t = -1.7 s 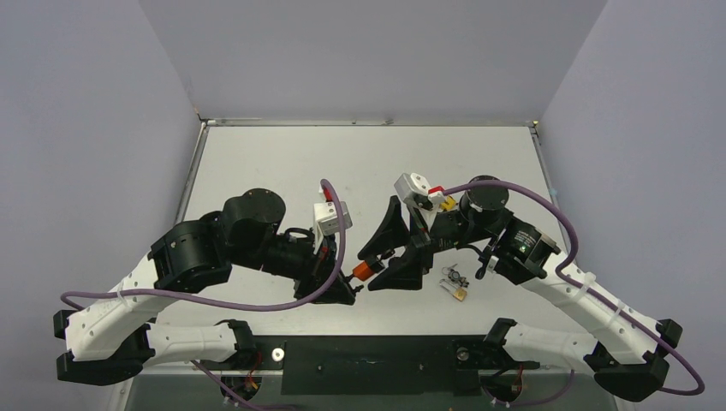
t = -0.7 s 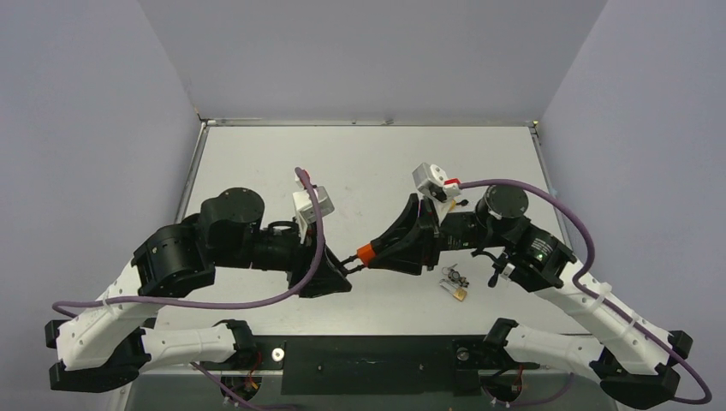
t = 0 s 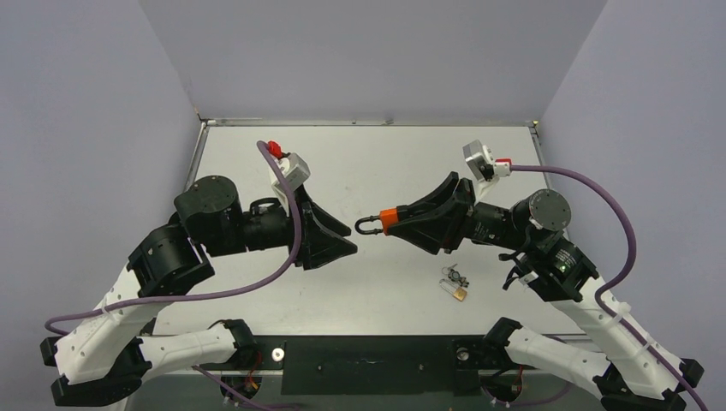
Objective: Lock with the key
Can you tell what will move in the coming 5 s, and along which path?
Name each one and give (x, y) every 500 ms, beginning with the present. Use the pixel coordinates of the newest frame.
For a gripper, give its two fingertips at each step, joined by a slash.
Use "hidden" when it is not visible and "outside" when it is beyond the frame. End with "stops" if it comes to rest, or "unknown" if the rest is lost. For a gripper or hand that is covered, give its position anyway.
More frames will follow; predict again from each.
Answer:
orange padlock: (383, 220) (383, 214) (379, 211) (377, 209) (376, 207) (373, 206) (366, 207) (358, 206) (358, 202) (359, 195) (363, 189)
robot's left gripper: (352, 232)/(358, 243) (353, 212)/(357, 220) (354, 211)/(357, 219) (353, 209)/(356, 216) (356, 209)/(357, 213) (358, 211)/(358, 211) (357, 212)/(357, 212) (357, 212)/(357, 212) (357, 208)/(357, 208) (359, 201)/(359, 201) (370, 196)/(370, 196)
robot's right gripper: (388, 225)/(389, 219) (388, 218)/(388, 212) (387, 214)/(387, 208) (384, 212)/(385, 207) (383, 211)/(384, 206) (379, 209)/(380, 204) (368, 210)/(368, 205) (358, 207)/(358, 202) (355, 203)/(356, 197) (353, 196)/(354, 190) (356, 189)/(357, 183)

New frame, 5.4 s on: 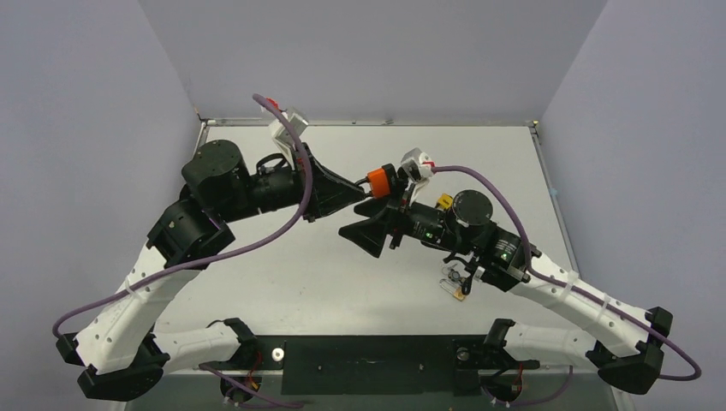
orange padlock: (372, 185) (355, 210) (355, 231) (355, 235) (356, 234) (359, 236) (362, 237) (365, 237) (364, 228) (364, 218) (362, 216)
black-headed keys: (403, 179) (382, 210) (386, 233) (389, 240) (390, 239) (389, 239) (389, 238) (388, 239) (386, 237) (383, 223) (383, 222)
robot's left gripper: (365, 191)/(365, 191) (347, 214)/(347, 214) (345, 236)/(345, 236) (345, 239)/(345, 239) (345, 235)/(345, 235) (341, 225)/(341, 225) (351, 228)/(351, 228) (362, 241)/(362, 241) (361, 231)/(361, 231) (359, 221)/(360, 220) (356, 221)/(361, 218)
robot's right gripper: (341, 228)/(353, 211) (401, 220)/(410, 199) (390, 227)/(391, 214) (380, 241)/(380, 234) (384, 232)/(384, 231) (407, 213)/(408, 212) (402, 211)/(403, 211) (384, 236)/(385, 236) (384, 234)/(385, 234) (381, 214)/(382, 214) (379, 212)/(387, 214)

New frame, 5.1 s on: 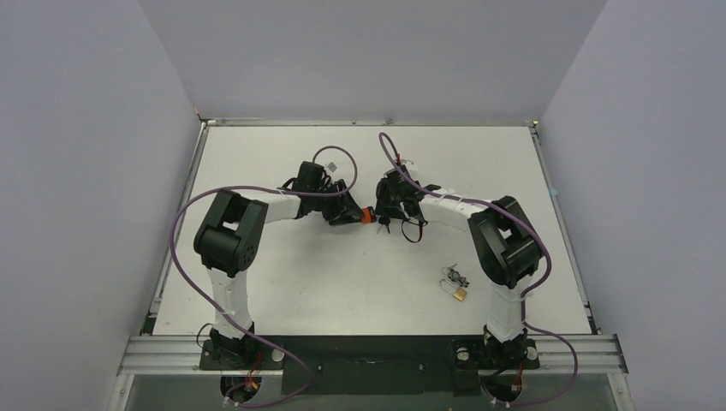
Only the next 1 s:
robot's left gripper: (355, 220)/(362, 215) (344, 209)/(355, 205) (338, 188)/(353, 188)
robot's right gripper: (378, 211)/(390, 214) (373, 197)/(392, 202) (389, 182)/(410, 188)

